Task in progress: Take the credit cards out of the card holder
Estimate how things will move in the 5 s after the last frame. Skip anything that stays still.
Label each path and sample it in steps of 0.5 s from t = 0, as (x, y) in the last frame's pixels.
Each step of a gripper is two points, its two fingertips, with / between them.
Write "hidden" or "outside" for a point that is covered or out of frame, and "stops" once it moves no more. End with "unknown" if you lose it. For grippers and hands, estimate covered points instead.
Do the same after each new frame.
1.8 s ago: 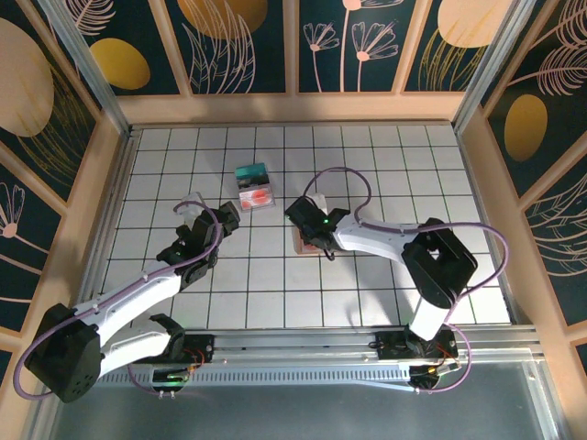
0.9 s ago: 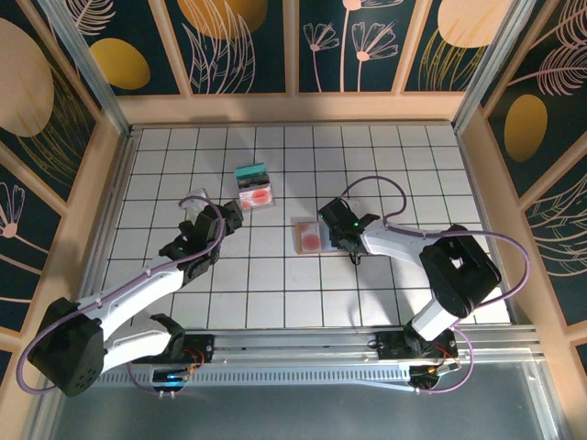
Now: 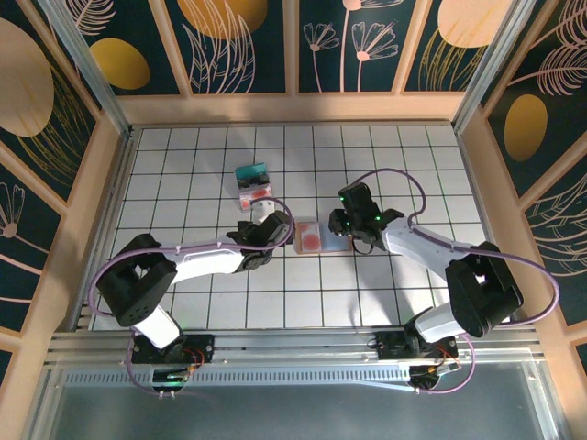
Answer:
robot's left gripper: (254, 224)/(286, 221) (258, 231)/(289, 226) (259, 234)/(289, 231) (263, 232)/(293, 231) (263, 233)/(293, 232) (261, 235)/(292, 234) (259, 237)/(290, 235) stops
robot's right gripper: (333, 221)/(341, 221) (310, 231)/(317, 231) (309, 232)/(316, 232) (312, 233)/(320, 234) (310, 234)/(318, 234) (308, 232)/(315, 234) (308, 232)/(313, 234) (306, 234)/(310, 236) (308, 233)/(311, 235) (314, 231)/(316, 232) (321, 231)/(321, 231)

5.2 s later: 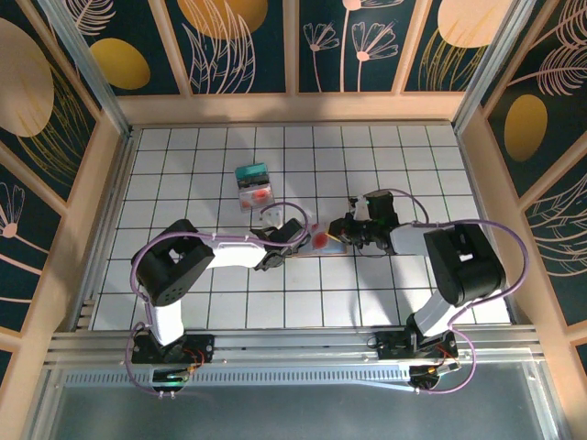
red and white credit card: (319, 236) (332, 228) (334, 212) (324, 200) (315, 197) (304, 196) (283, 193) (263, 190) (260, 192) stops
robot's left gripper: (257, 239)/(288, 235) (255, 238)/(286, 235) (248, 217)/(276, 209) (282, 202)/(300, 200) (307, 197)/(315, 199) (310, 196)/(310, 196) (287, 182)/(287, 182) (272, 180)/(272, 180) (259, 186)/(259, 186) (256, 188)/(256, 188) (256, 190)/(256, 190)
robot's right gripper: (326, 231)/(326, 231) (337, 223)/(337, 223) (340, 208)/(340, 208) (333, 193)/(333, 193) (323, 194)/(323, 194) (321, 194)/(321, 194) (330, 188)/(339, 190) (347, 186)/(367, 191) (353, 186)/(379, 195) (358, 189)/(386, 198) (358, 189)/(386, 199)

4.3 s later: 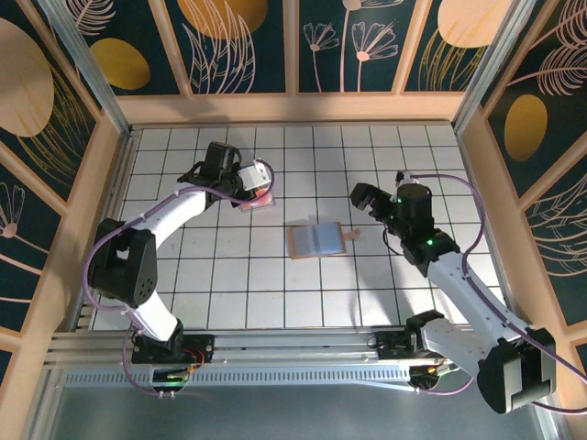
robot's left gripper: (257, 184)/(257, 184) (255, 189)/(255, 189) (256, 194)/(256, 194) (253, 190)/(255, 196) (242, 162)/(247, 170) (185, 168)/(221, 175) (136, 210)/(170, 197) (146, 208)/(180, 198) (163, 207)/(196, 203) (162, 200)/(195, 196) (156, 201)/(189, 194)
robot's right gripper: (357, 188)/(384, 198) (358, 189)/(386, 199) (359, 189)/(386, 199) (359, 188)/(386, 199) (364, 188)/(393, 199) (386, 188)/(418, 200) (397, 202)/(431, 211) (411, 203)/(445, 212) (416, 201)/(450, 211) (418, 204)/(451, 215) (409, 204)/(441, 212)

